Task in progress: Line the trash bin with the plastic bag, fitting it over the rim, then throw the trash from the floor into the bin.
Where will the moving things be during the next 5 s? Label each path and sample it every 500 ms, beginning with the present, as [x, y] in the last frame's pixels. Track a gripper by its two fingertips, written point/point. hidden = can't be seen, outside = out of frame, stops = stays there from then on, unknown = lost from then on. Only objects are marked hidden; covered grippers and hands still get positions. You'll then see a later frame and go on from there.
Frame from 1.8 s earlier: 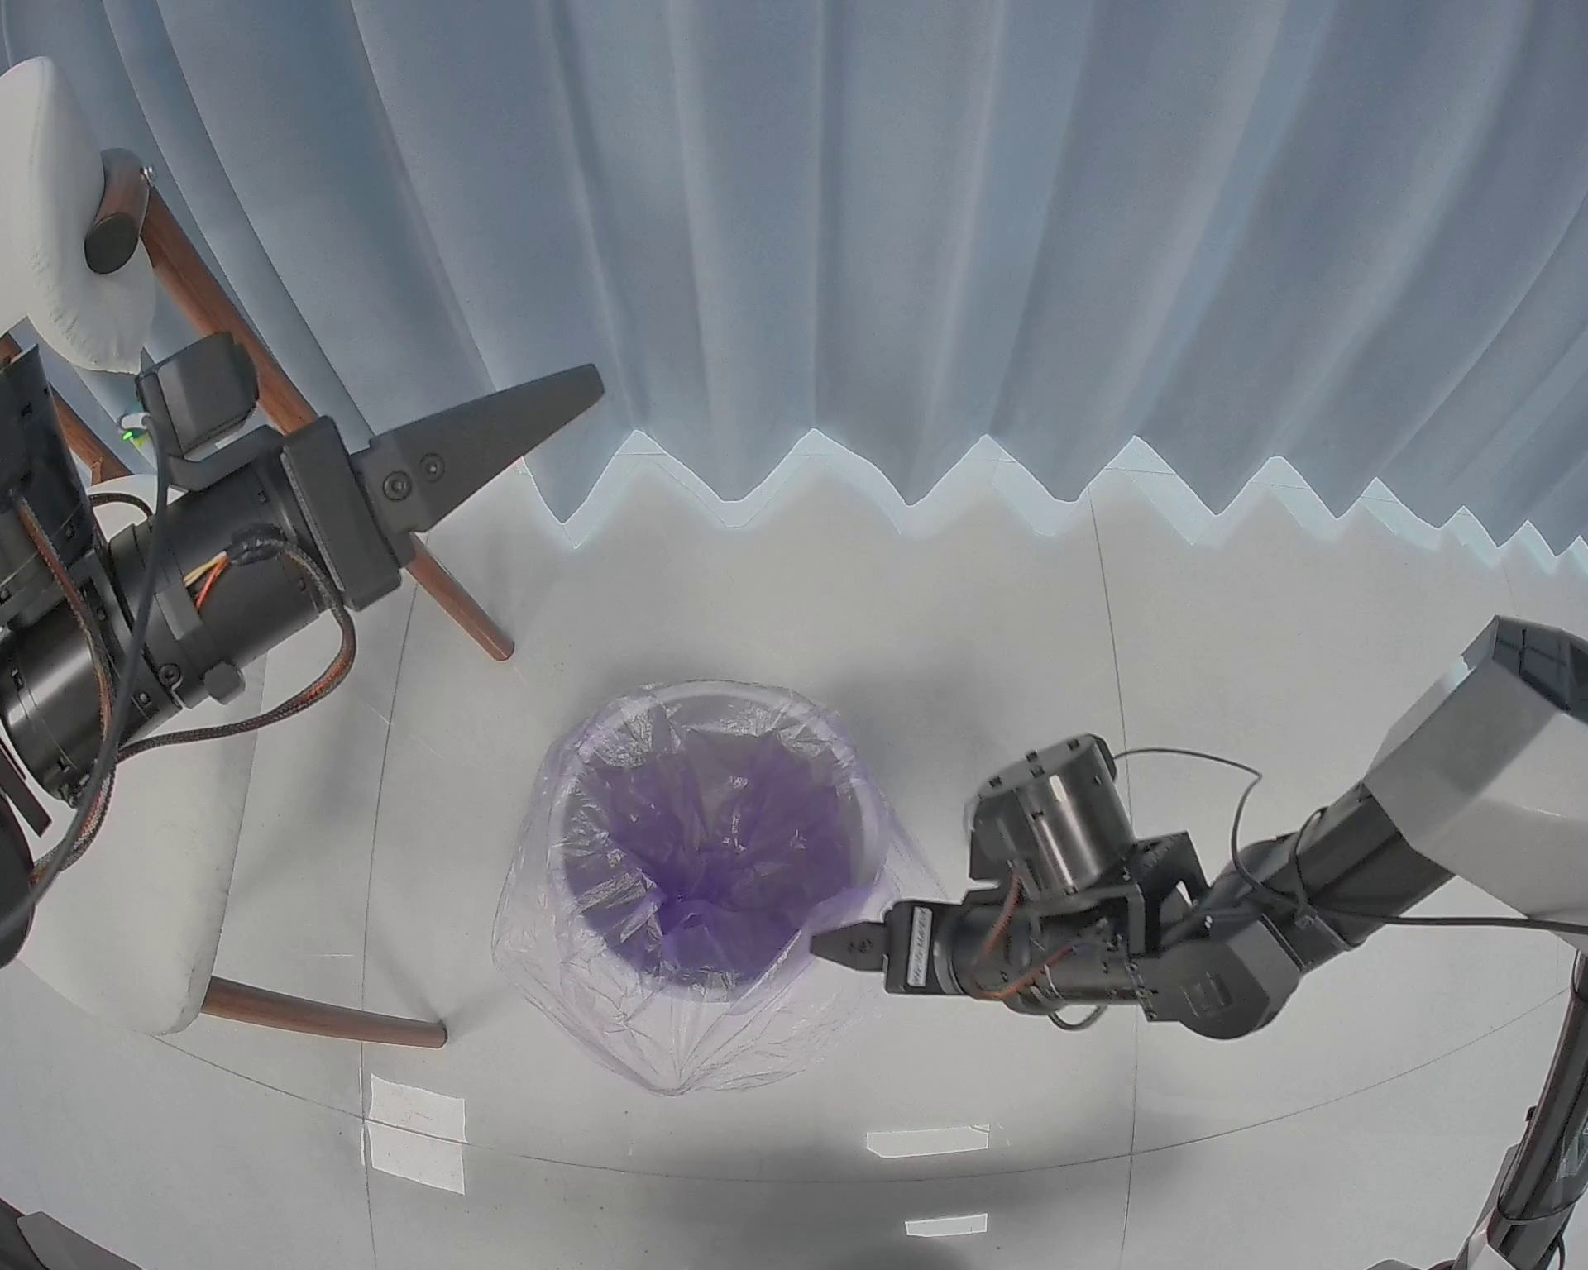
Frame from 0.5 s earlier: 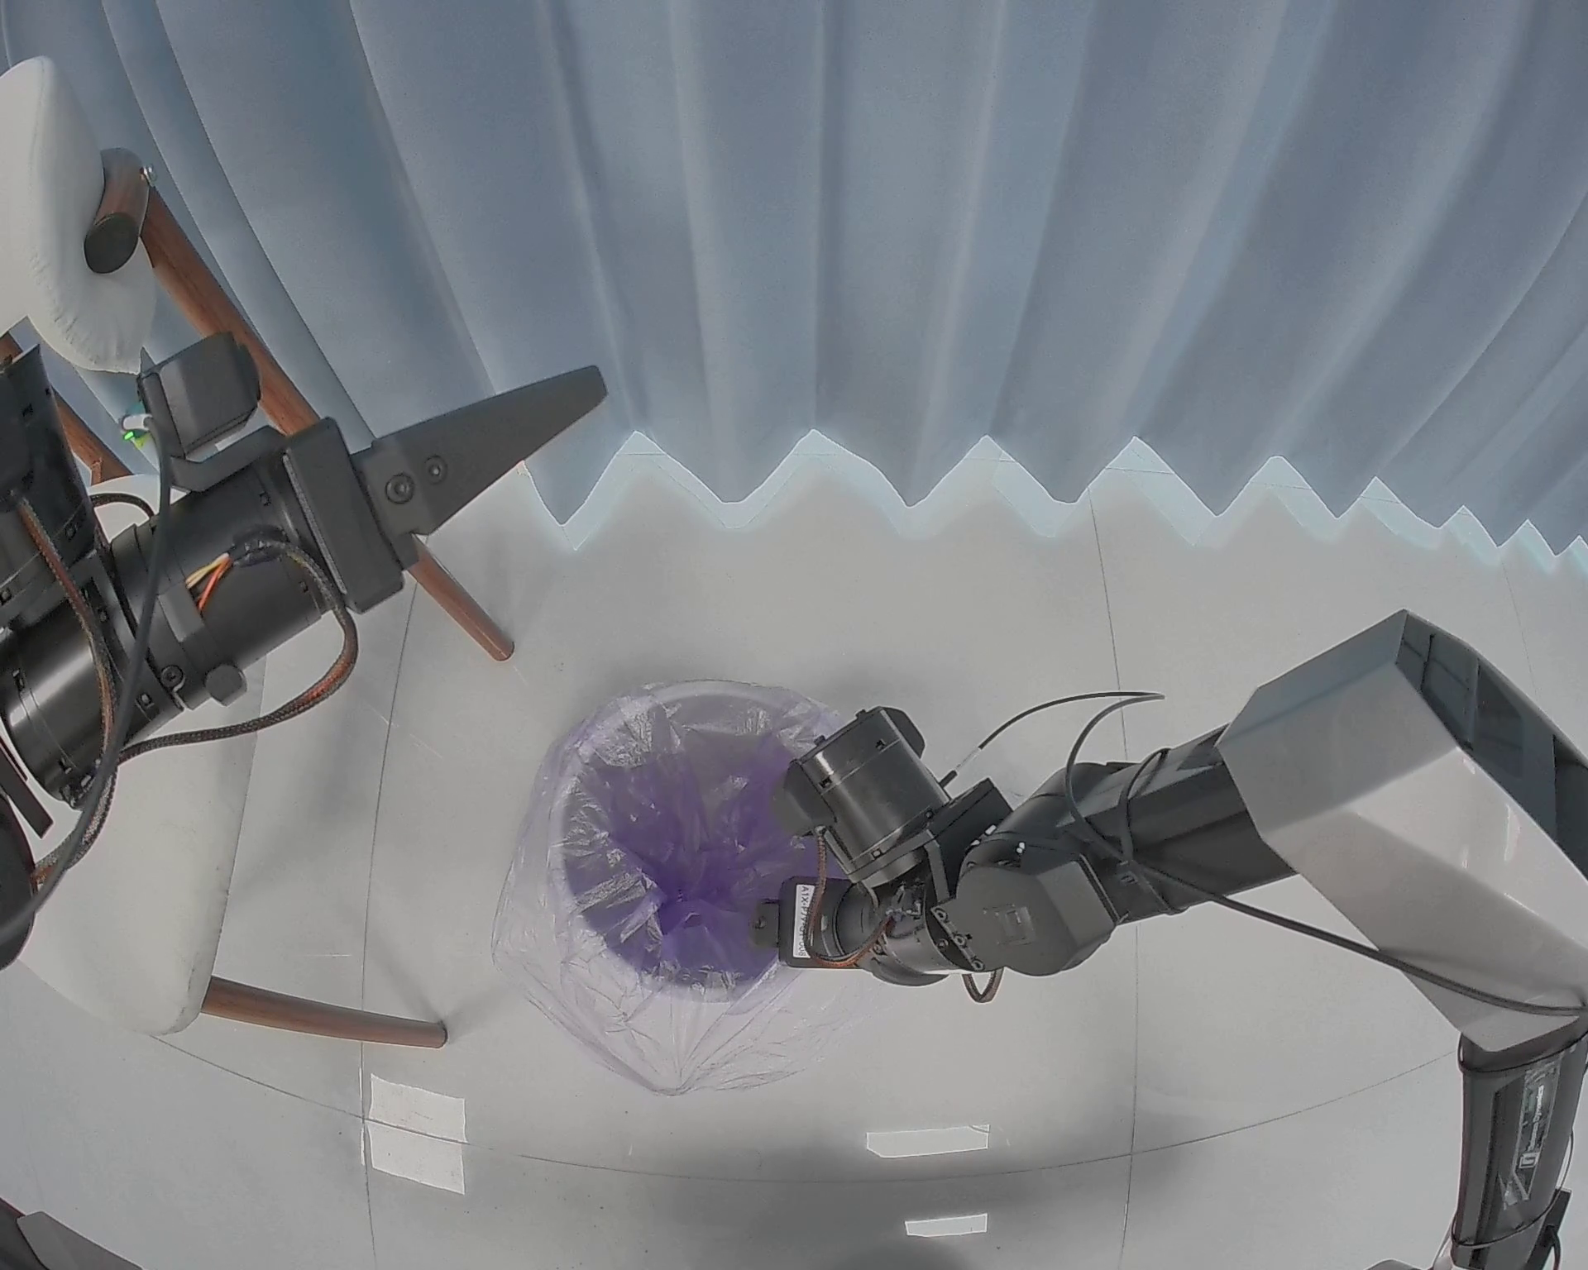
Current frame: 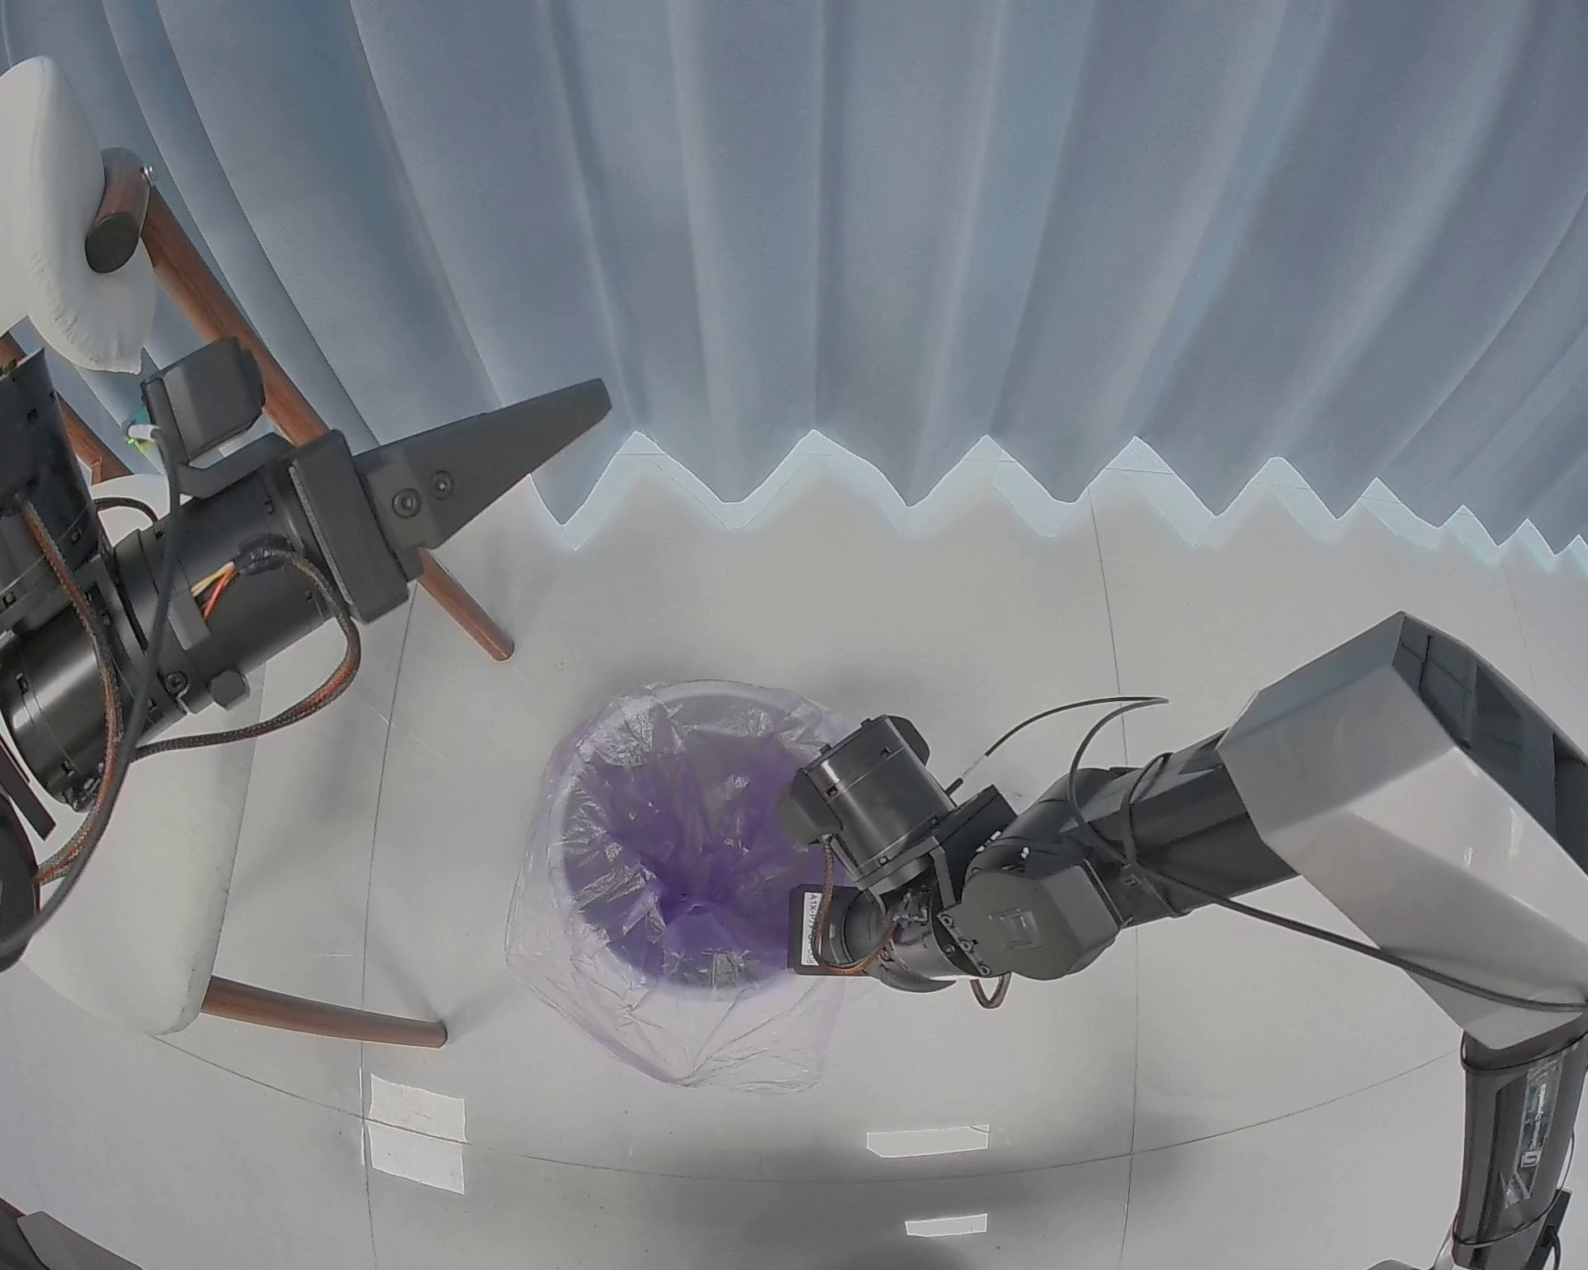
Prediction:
purple plastic bag: [705, 878] [712, 886] [707, 887] [703, 889] [700, 890] [681, 898] [657, 907] stops
crumpled white paper: hidden [1010, 838] [1010, 838] [1007, 838] [1003, 838] [988, 845] [970, 853] [965, 855] [968, 853] [978, 729] [921, 585]
robot's left gripper: [486, 423]/[594, 399] [488, 429]/[597, 407] [490, 427]/[598, 404] [484, 419]/[591, 395] [484, 400]/[560, 358] [458, 391]/[534, 360] [432, 373]/[504, 337] stops
robot's right gripper: [837, 941]/[845, 942] [878, 983]/[886, 983] [820, 1006]/[921, 999] [841, 950]/[975, 958] [931, 871]/[1047, 879] [940, 879]/[1048, 867] [957, 871]/[1056, 858] [949, 891]/[1040, 875] [991, 880]/[997, 879] [1007, 773]/[1014, 772] [952, 661]/[959, 661]

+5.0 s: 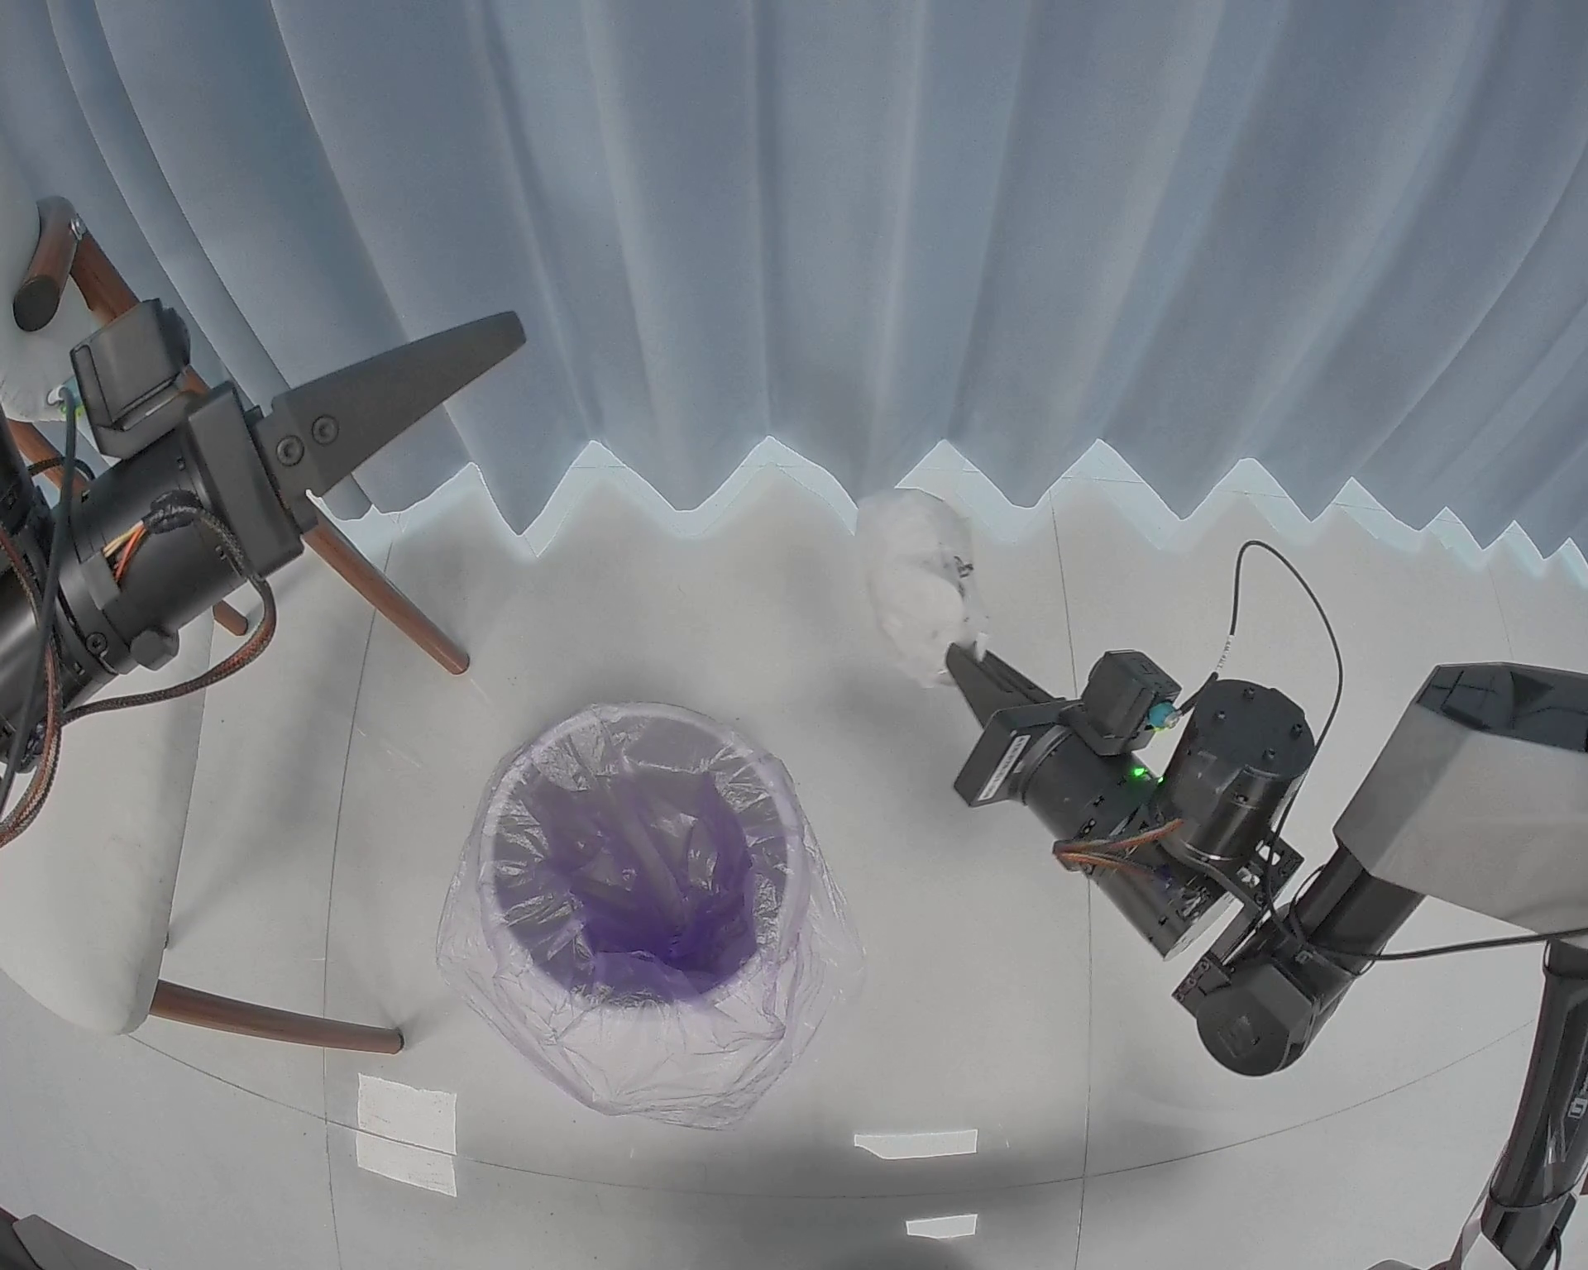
crumpled white paper: [921, 585] [767, 690] [643, 789] [636, 851] [645, 868] [663, 895] stops
robot's left gripper: [437, 370]/[508, 333] [460, 371]/[532, 335] [472, 381]/[547, 349] [484, 398]/[562, 371] [486, 403]/[564, 378] [485, 403]/[563, 378] [455, 379]/[529, 346] [133, 318]/[162, 249] outside [96, 1010]/[169, 1214] [84, 1061]/[196, 1132]
robot's right gripper: [952, 661]/[959, 661] [735, 788]/[743, 787] [678, 862]/[685, 862] [671, 922]/[678, 921] [676, 929]/[687, 928] [629, 931]/[735, 924] [641, 798]/[757, 802] [1078, 416]/[1174, 456] [1477, 577]/[1531, 591] [1568, 925]/outside [1515, 1041]/outside

